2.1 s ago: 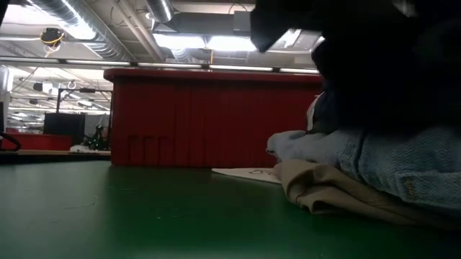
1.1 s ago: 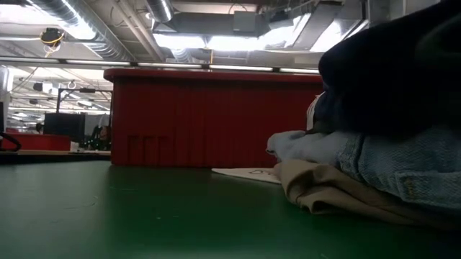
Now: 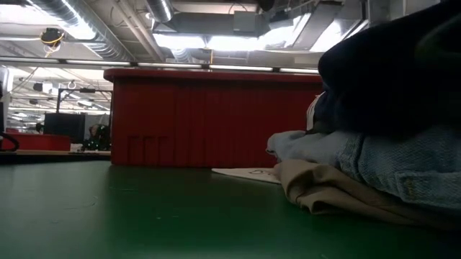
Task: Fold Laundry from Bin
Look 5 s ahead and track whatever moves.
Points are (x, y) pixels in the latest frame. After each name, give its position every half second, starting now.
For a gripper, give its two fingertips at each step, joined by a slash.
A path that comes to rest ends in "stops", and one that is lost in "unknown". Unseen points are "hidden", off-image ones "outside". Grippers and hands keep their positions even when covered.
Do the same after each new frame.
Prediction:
left gripper: outside outside (222, 65)/(213, 63) (214, 100)/(194, 101) (202, 128)/(182, 129) (194, 141)/(182, 141) (190, 142)/(186, 142) (192, 137)/(188, 137) (203, 109)/(198, 109) (208, 68)/(204, 69) (212, 36)/(208, 37)

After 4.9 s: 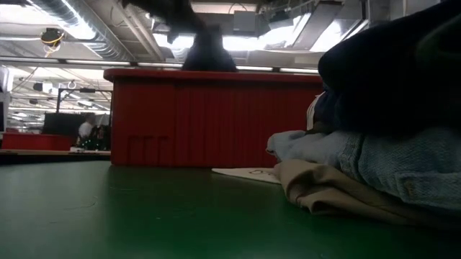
navy blue pants with white label: (209, 73) (196, 27) (206, 16) (200, 24) (198, 32) (197, 30) (210, 51) (229, 108) stops
left gripper: (212, 36)/(208, 37) outside outside outside outside outside outside (138, 17)/(121, 23) (94, 91)/(61, 93) (92, 107)/(45, 117) (101, 178)/(32, 172)

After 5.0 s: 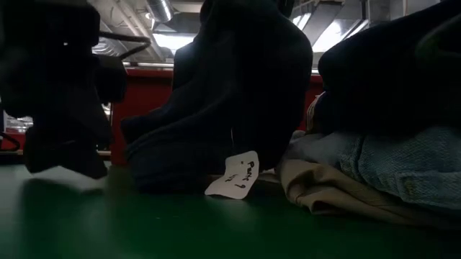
navy blue pants with white label: (228, 108) (230, 108) (215, 108) (185, 108) (172, 111) (176, 143) (176, 147) (181, 150) (186, 152) (191, 155) (135, 125)
left gripper: (101, 178)/(32, 172) (148, 155)/(78, 161) (104, 151)/(81, 153) (45, 141)/(32, 142) (18, 144)/(10, 146) (15, 138)/(7, 139) (13, 137)/(5, 138) (13, 137)/(5, 138) (14, 137)/(6, 138) (14, 137)/(7, 138) outside
right gripper: (241, 25)/(249, 25) (241, 25)/(249, 25) (241, 25)/(249, 25) (276, 26)/(283, 27) (293, 27)/(302, 29) (259, 15)/(298, 38) (182, 50)/(185, 38) (171, 83)/(170, 69) (177, 113)/(184, 108) (184, 142)/(198, 147) outside

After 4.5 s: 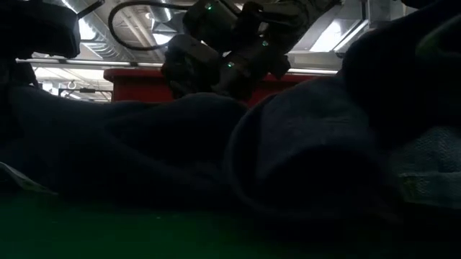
navy blue pants with white label: (191, 155) (135, 125) (80, 96) (55, 71) (33, 63) (41, 119) (66, 137) (91, 155) (113, 169) (121, 166) (122, 165)
left gripper: (14, 137)/(7, 138) outside outside outside outside outside outside outside (22, 164)/(11, 166) (29, 166)/(14, 168) (42, 150)/(29, 146)
right gripper: (184, 142)/(198, 147) outside outside outside outside outside outside outside (202, 139)/(208, 141) (206, 142)/(212, 144) (211, 122)/(218, 124)

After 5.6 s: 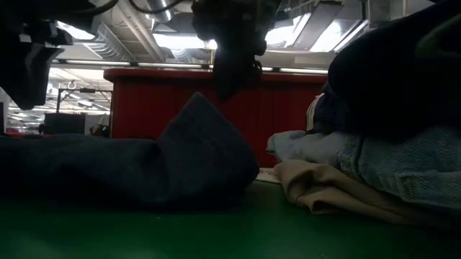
navy blue pants with white label: (122, 165) (122, 165) (122, 165) (112, 183) (94, 196) (94, 196) (100, 197) (115, 201) (115, 201) (119, 203) (128, 205)
left gripper: (42, 104)/(24, 109) (20, 78)/(6, 80) (29, 72)/(1, 79) outside outside outside outside (20, 20)/(9, 19) (20, 20)/(9, 18) (19, 19)/(9, 17) outside
right gripper: (218, 96)/(223, 101) (212, 76)/(218, 81) (156, 68)/(161, 76) (215, 171)/(225, 175) (230, 150)/(239, 153) (163, 90)/(171, 95) (193, 157)/(201, 160) (221, 168)/(228, 171) (182, 113)/(191, 117) (171, 144)/(184, 156) (200, 208)/(213, 223)

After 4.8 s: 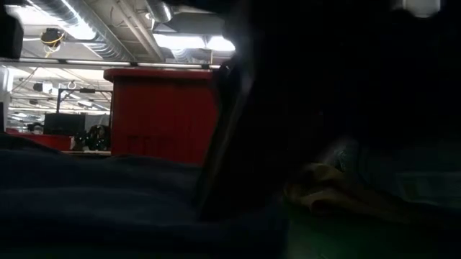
navy blue pants with white label: (124, 204) (133, 206) (132, 206) (130, 206) (130, 206) (130, 206) (130, 206) (130, 206) (130, 206) (132, 207) (135, 209)
right gripper: (194, 206)/(205, 219) (208, 212)/(225, 227) (206, 184)/(232, 194) (203, 157)/(239, 160) (202, 139)/(243, 136) (199, 139)/(242, 136) (199, 138)/(241, 134) (194, 170)/(236, 175) (187, 211)/(230, 227) (192, 231)/(227, 258) (204, 224)/(227, 258)

